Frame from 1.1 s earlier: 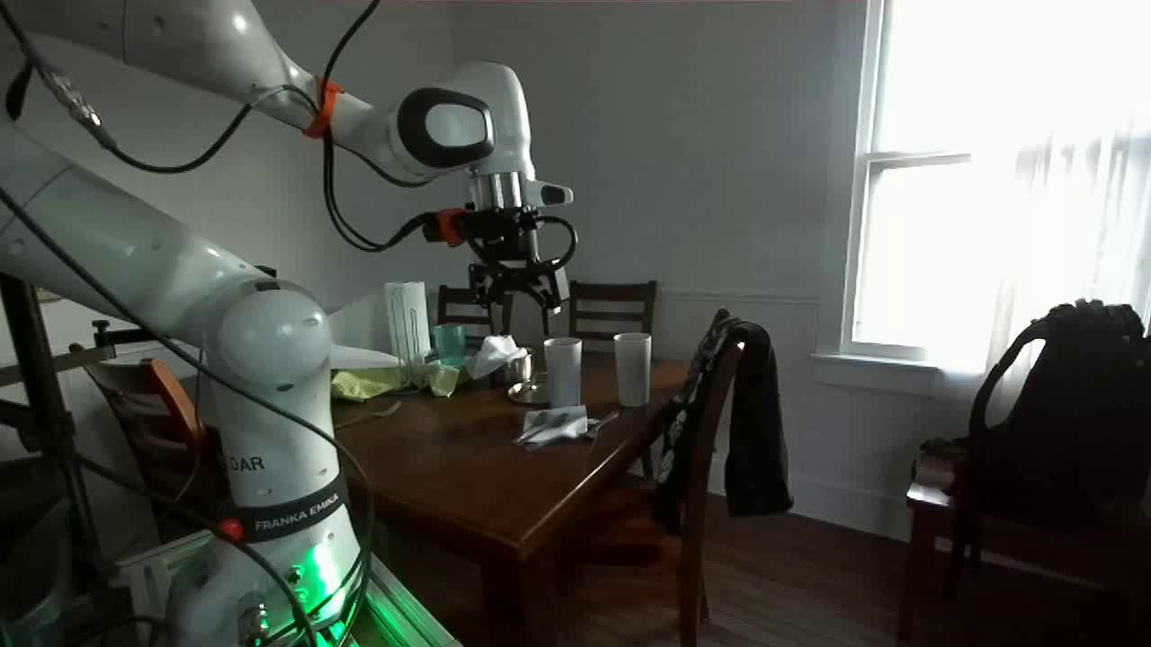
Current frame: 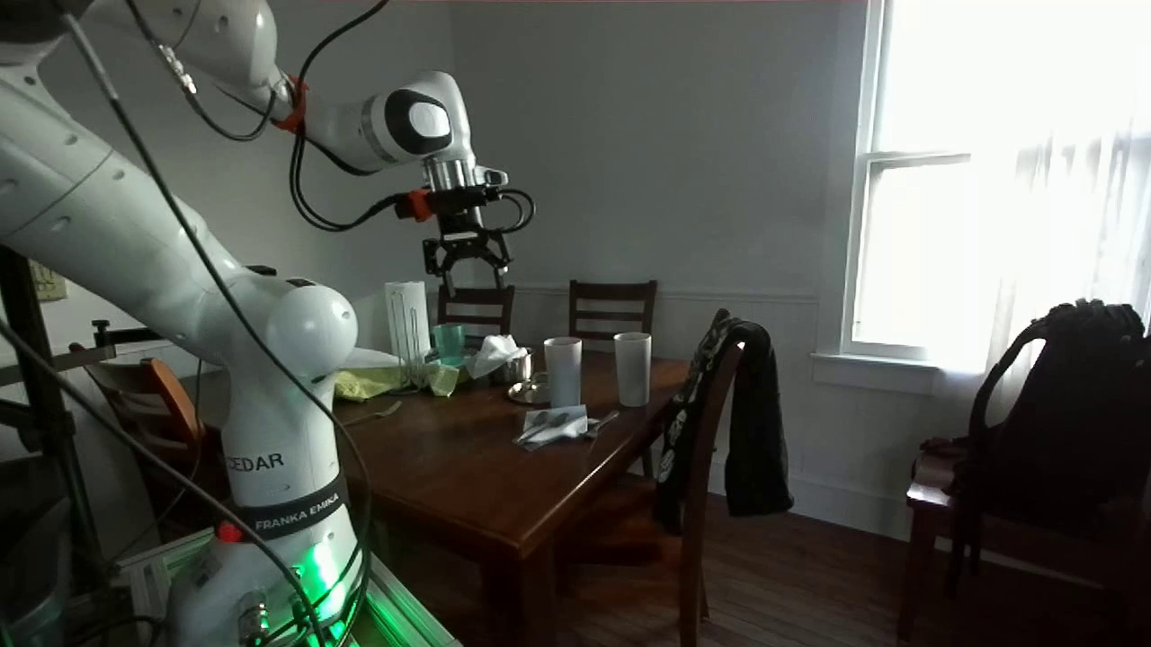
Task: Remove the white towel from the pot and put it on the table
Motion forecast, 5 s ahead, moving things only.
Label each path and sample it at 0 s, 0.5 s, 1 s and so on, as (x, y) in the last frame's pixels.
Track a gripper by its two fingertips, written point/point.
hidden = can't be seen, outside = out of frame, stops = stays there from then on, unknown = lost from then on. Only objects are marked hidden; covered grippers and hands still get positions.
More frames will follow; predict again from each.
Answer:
white towel: (493, 356) (493, 356) (493, 356) (493, 356) (493, 356) (493, 356) (493, 356) (493, 355) (495, 347) (508, 324) (547, 309)
gripper: (502, 290)/(456, 296) (493, 284)/(453, 294) (488, 294)/(453, 301) (488, 297)/(454, 303) (491, 308)/(458, 314) (502, 328)/(471, 332) (502, 337)/(473, 341) (497, 349)/(483, 351) (492, 338)/(489, 339) (516, 284)/(514, 285) (558, 231)/(556, 234)

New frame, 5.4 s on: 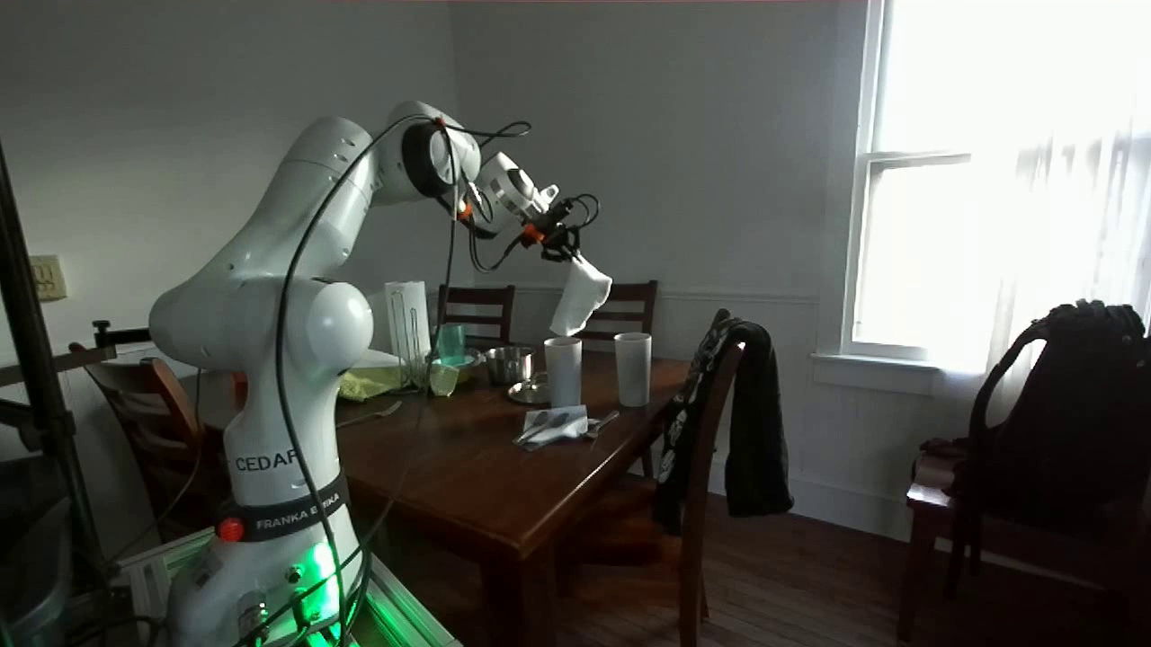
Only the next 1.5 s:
white towel: (579, 297) (586, 332) (589, 359) (592, 376)
gripper: (581, 262)/(578, 264) (588, 308)/(586, 310) (590, 321)/(582, 325) (550, 299)/(528, 306)

